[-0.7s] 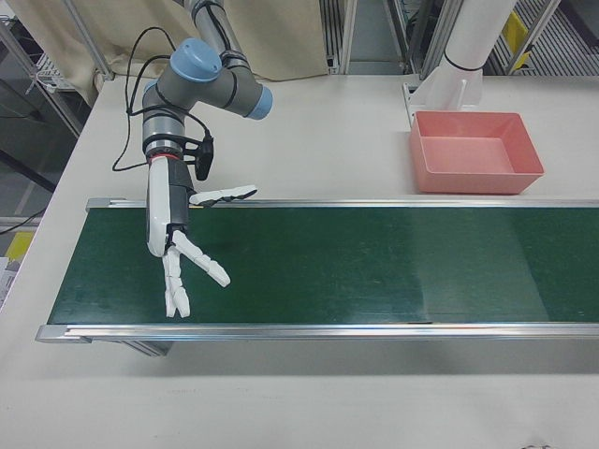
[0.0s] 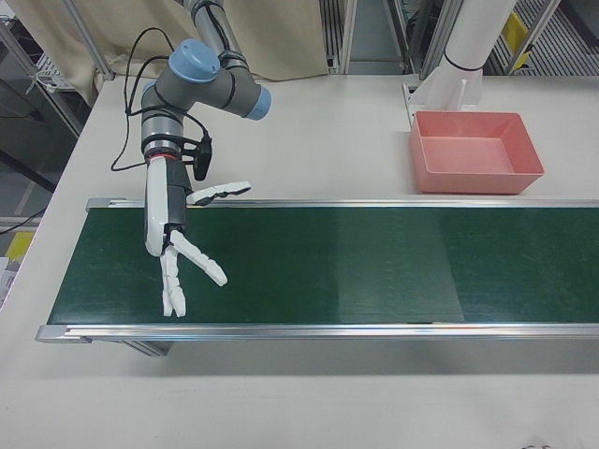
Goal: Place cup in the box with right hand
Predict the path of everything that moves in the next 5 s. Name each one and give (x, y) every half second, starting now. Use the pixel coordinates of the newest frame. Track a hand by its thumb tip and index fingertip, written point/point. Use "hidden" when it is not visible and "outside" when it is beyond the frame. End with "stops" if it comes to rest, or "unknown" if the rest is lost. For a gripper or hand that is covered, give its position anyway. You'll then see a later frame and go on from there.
blue plastic cup: hidden hidden hidden hidden hidden hidden hidden hidden (499, 268) (440, 268) (384, 265)
white five-fingered robot hand: (250, 186)/(225, 283) (254, 207)/(226, 287) (259, 217)/(232, 294) (264, 218)/(242, 304) (266, 223)/(242, 309) (267, 229)/(243, 313) (271, 234)/(249, 314) (276, 240)/(255, 314) (281, 240)/(263, 313) (289, 233)/(273, 310) (295, 231)/(281, 308)

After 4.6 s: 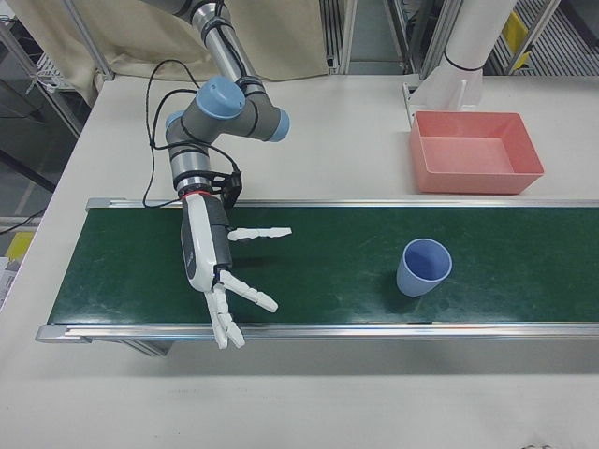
blue plastic cup: (424, 268) (369, 264) (314, 261) (293, 243) (346, 193) (396, 147) (430, 131) (464, 115) (460, 122) (439, 138) (429, 147)
white five-fingered robot hand: (291, 231)/(275, 310) (297, 231)/(284, 308) (302, 230)/(292, 305) (318, 215)/(317, 287) (357, 167)/(377, 232) (397, 120)/(437, 178) (448, 81)/(490, 130) (499, 43)/(542, 83) (465, 67)/(492, 120) (393, 119)/(395, 197) (356, 146)/(345, 236)

